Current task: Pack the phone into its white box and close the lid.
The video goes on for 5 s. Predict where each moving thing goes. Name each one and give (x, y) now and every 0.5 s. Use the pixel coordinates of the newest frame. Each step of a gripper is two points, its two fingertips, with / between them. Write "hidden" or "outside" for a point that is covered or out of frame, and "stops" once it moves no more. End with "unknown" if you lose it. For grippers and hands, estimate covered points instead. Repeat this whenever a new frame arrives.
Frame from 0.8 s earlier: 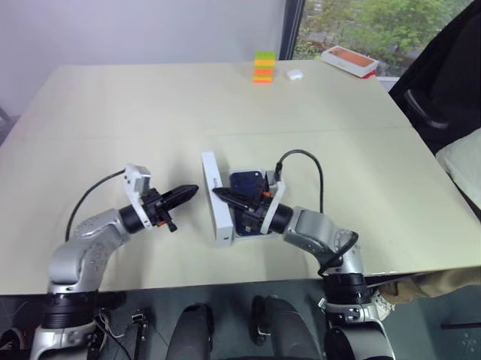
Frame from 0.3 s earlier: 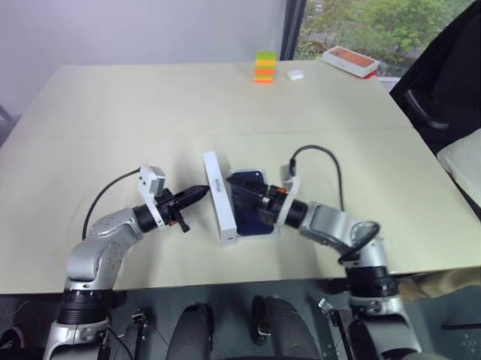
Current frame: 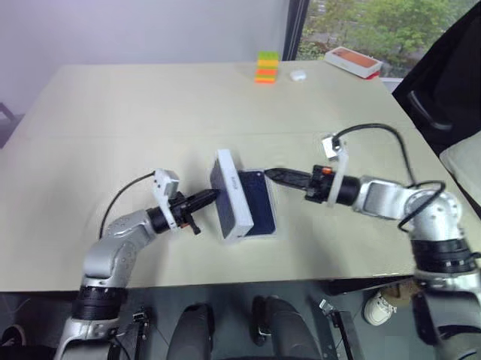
white phone box lid: (231, 196) (239, 199) (244, 200) (249, 200) (252, 200) (253, 200) (254, 200) (255, 202) stops
left gripper: (219, 191)/(219, 193) (220, 185)/(220, 186) (214, 198)/(214, 199) (220, 206)/(220, 207) (227, 204)/(227, 206) (228, 204)/(228, 206) (222, 195)/(222, 196) (226, 202)/(226, 203) (229, 209)/(229, 210) (200, 187)/(210, 199) (160, 177)/(176, 195)
right gripper: (265, 171)/(265, 173) (274, 168)/(267, 179) (272, 176)/(268, 182) (269, 185)/(269, 187) (271, 190)/(271, 191) (273, 193)/(273, 195) (281, 186)/(281, 187) (272, 197)/(272, 198) (264, 208)/(264, 209) (277, 182)/(271, 199) (303, 164)/(294, 192)

